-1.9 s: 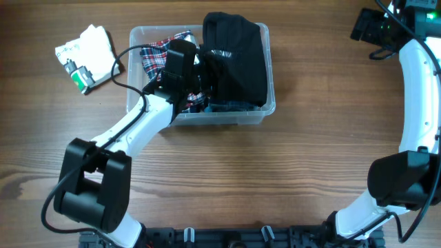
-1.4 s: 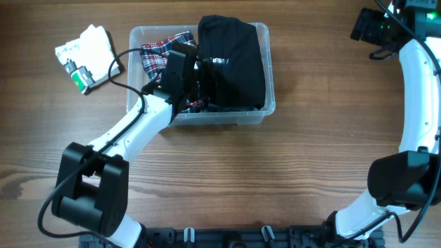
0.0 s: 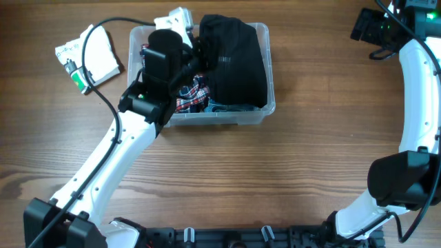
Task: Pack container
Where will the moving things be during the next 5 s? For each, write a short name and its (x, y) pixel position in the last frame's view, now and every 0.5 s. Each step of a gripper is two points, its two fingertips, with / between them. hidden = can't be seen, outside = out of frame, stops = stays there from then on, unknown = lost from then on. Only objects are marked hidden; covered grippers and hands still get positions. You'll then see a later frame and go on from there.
robot's left gripper: (216, 34)/(218, 33) (225, 13)/(225, 13) (234, 28)/(234, 28) (230, 51)/(230, 51) (225, 19)/(225, 19) (225, 42)/(226, 42) (225, 45)/(225, 45) (214, 41)/(214, 41) (219, 82)/(219, 82) (227, 57)/(227, 57) (193, 34)/(197, 33)

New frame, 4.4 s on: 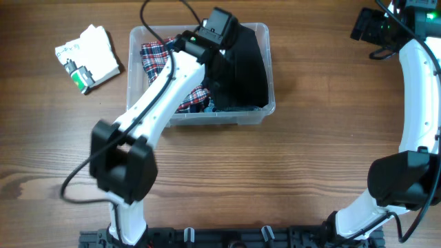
robot's left gripper: (225, 67)/(225, 67) (205, 34)/(208, 34) (93, 40)/(112, 25) (58, 67)/(75, 38) (72, 81)/(87, 54) (75, 89)/(91, 64) (75, 90)/(91, 66) (81, 85)/(99, 63) (86, 82)/(98, 69) (91, 76)/(91, 75) (71, 61)/(72, 60)

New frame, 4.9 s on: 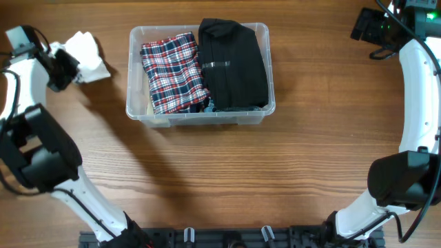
white shirt with green print: (81, 59) (124, 48) (167, 37) (173, 58) (175, 71) stops
robot's left gripper: (76, 70)/(76, 69) (95, 22)/(96, 21) (162, 48)/(164, 47) (176, 78)/(177, 78) (166, 89)/(171, 88) (143, 91)/(173, 85) (153, 66)/(169, 62) (181, 78)/(181, 78) (180, 49)/(180, 49) (190, 54)/(193, 53) (189, 54)/(192, 53)

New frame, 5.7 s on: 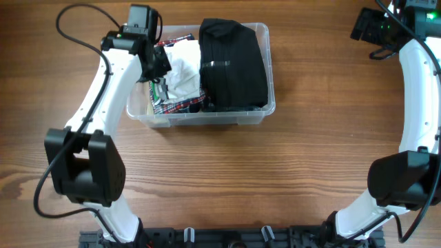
robot's left gripper: (152, 74)/(160, 71) (151, 72)/(157, 69) (181, 82)/(189, 80) (173, 73)/(185, 70) (69, 60)/(103, 37) (66, 62)/(99, 38) stops
robot's right gripper: (361, 28)/(400, 39) (361, 28)/(400, 39) (361, 28)/(400, 39) (361, 28)/(400, 39) (361, 28)/(400, 39) (361, 28)/(400, 39) (326, 13)/(375, 17) (335, 63)/(391, 57) (342, 106)/(387, 107) (331, 116)/(370, 118) (328, 118)/(368, 120)

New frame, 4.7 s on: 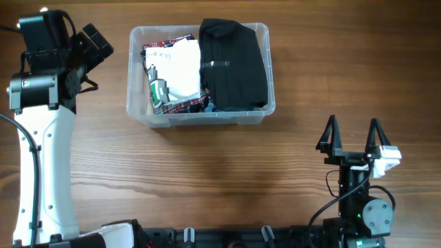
robot's left gripper: (66, 62)/(99, 38) (66, 62)/(99, 38) (66, 62)/(99, 38) (65, 62)/(99, 38) (65, 62)/(99, 38) (67, 75)/(101, 51) (78, 137)/(111, 114) (100, 133)/(131, 121) (105, 132)/(139, 125) (111, 134)/(145, 130) (113, 132)/(150, 132)
robot's right gripper: (334, 116)/(373, 119) (325, 119)/(365, 120) (318, 125)/(355, 125) stops

